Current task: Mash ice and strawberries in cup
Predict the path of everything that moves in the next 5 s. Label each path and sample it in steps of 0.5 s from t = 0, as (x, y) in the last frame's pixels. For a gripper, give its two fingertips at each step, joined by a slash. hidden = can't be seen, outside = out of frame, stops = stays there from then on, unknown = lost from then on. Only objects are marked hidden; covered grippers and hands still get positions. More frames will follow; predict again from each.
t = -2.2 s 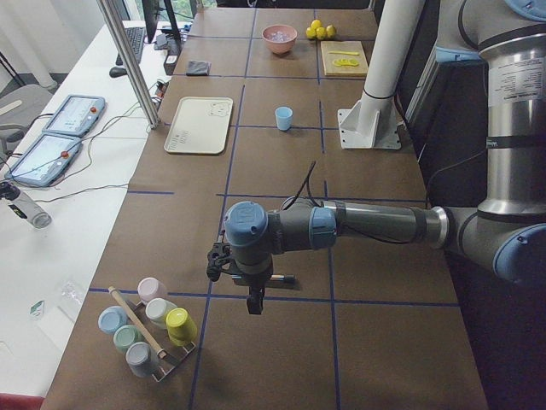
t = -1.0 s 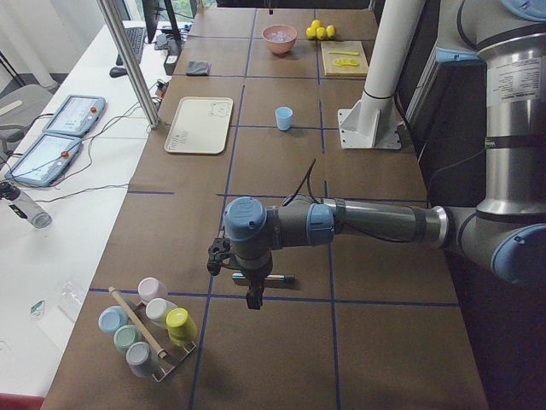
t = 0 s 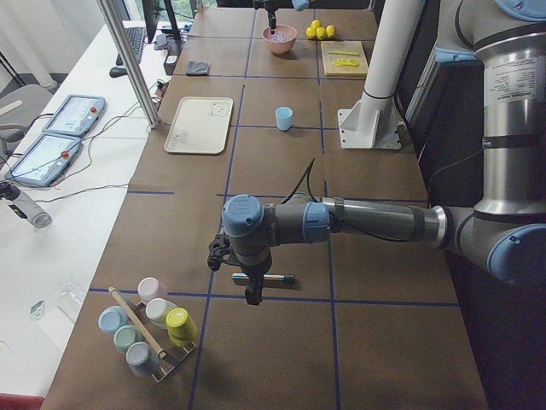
robot's right gripper: (275, 39)/(273, 32) (278, 41)/(276, 35) (278, 43)/(277, 37) (278, 42)/(277, 40) (270, 30)/(269, 28) (260, 27)/(259, 25) (264, 55)/(263, 53) (273, 84)/(272, 81) (282, 108)/(282, 104) (286, 113)/(286, 110) (288, 116)/(287, 108)

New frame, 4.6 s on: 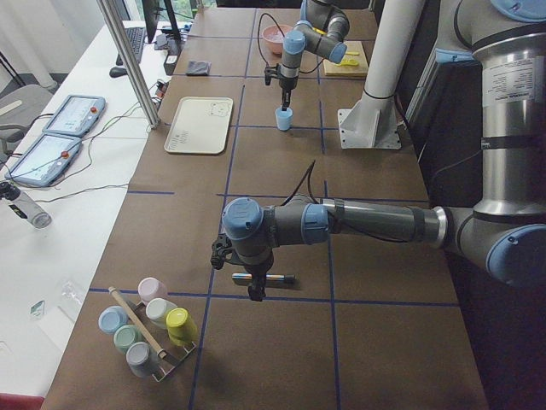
robot's right gripper: (287, 114)/(286, 110) (288, 117)/(287, 106) (277, 103)/(277, 91) (269, 65)/(266, 55) (271, 42)/(265, 34) (279, 34)/(272, 28) (281, 38)/(274, 32) (282, 40)/(277, 35) (285, 43)/(279, 39) (286, 45)/(281, 41) (285, 45)/(283, 43)

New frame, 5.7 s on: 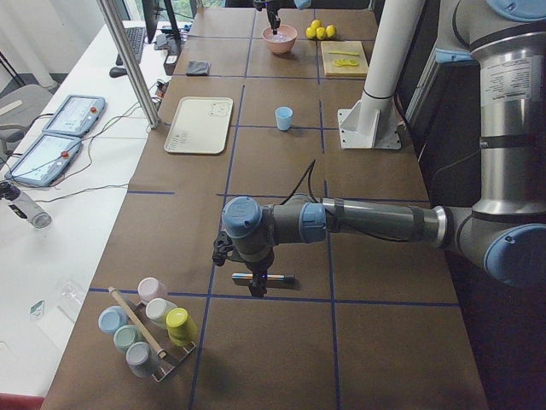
robot's right gripper: (277, 39)/(276, 37) (262, 41)/(262, 39) (261, 59)/(260, 57) (268, 86)/(268, 83) (278, 109)/(279, 106) (282, 114)/(283, 111) (283, 117)/(285, 109) (276, 109)/(278, 97) (266, 77)/(265, 67) (268, 52)/(265, 43) (280, 37)/(275, 29)

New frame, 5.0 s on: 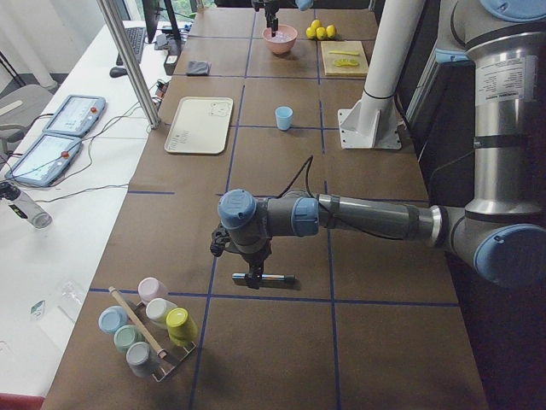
robot's right gripper: (279, 37)/(274, 29) (284, 38)/(279, 30) (283, 40)/(279, 33) (284, 40)/(281, 34) (283, 39)/(281, 37) (276, 36)/(275, 33) (267, 43)/(266, 41) (270, 78)/(270, 75) (277, 100)/(277, 97) (283, 110)/(284, 107) (285, 114)/(286, 107)

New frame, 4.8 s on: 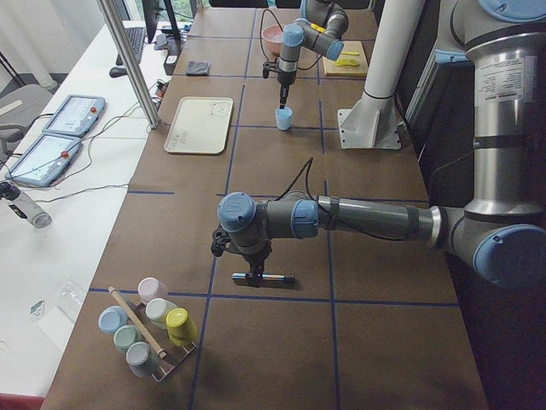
robot's left gripper: (261, 282)/(269, 253) (260, 281)/(268, 252) (255, 276)/(264, 249) (249, 272)/(259, 244) (244, 269)/(255, 241) (241, 266)/(253, 239) (227, 253)/(241, 227) (231, 242)/(242, 218) (244, 235)/(251, 212) (257, 230)/(262, 209) (262, 231)/(266, 211)
robot's right gripper: (285, 113)/(285, 108) (282, 112)/(283, 100) (259, 84)/(260, 74) (248, 48)/(246, 39) (261, 18)/(256, 12) (280, 6)/outside (284, 5)/outside stops

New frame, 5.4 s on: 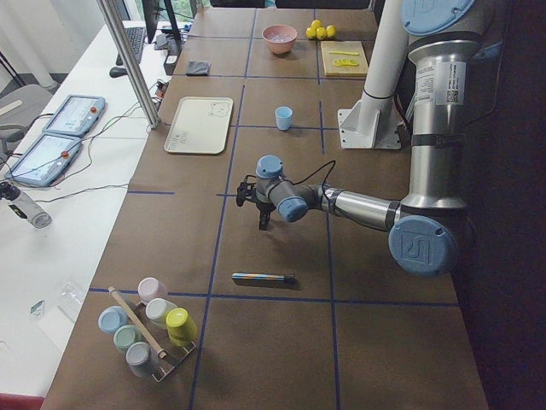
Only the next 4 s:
robot's left gripper: (264, 231)/(267, 213) (264, 222)/(266, 216) (263, 196)/(265, 189) (264, 149)/(265, 144) (285, 125)/(285, 119) (285, 112)/(285, 107) (284, 110)/(284, 105) (285, 113)/(284, 106) (285, 119)/(284, 105)

